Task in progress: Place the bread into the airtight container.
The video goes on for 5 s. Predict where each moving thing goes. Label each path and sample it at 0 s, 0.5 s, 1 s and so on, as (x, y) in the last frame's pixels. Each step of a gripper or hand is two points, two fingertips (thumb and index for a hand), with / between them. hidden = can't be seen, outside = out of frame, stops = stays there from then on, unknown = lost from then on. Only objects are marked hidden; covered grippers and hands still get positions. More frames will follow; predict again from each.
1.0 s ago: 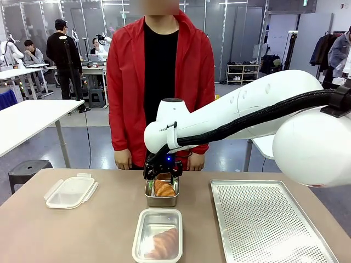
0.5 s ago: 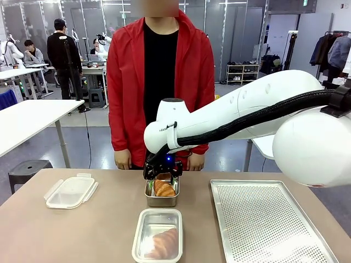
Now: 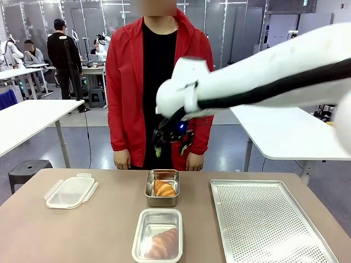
clear plastic lid with latches: (71, 192) (71, 192) (91, 189) (124, 184) (156, 180) (163, 180) stops
human hand on the left: (129, 167)/(126, 171) (126, 165)/(123, 169) (128, 165)/(126, 170) (135, 167)/(132, 173) (143, 169)/(139, 176) (146, 171)/(139, 178) (148, 173)/(140, 181) (149, 175)/(143, 183) (160, 189)/(159, 198) (164, 191)/(165, 202) (152, 161)/(149, 163)
human hand on the right: (187, 169)/(190, 173) (183, 169)/(186, 172) (180, 170)/(184, 173) (180, 171)/(185, 175) (180, 171)/(186, 177) (180, 173)/(186, 182) (179, 175)/(186, 186) (179, 176)/(182, 186) (167, 170)/(167, 178) (163, 167)/(162, 175) (216, 154)/(219, 161)
robot's right gripper: (180, 155)/(159, 156) (223, 131)/(201, 131) (300, 106)/(277, 107) outside/(328, 92) stops

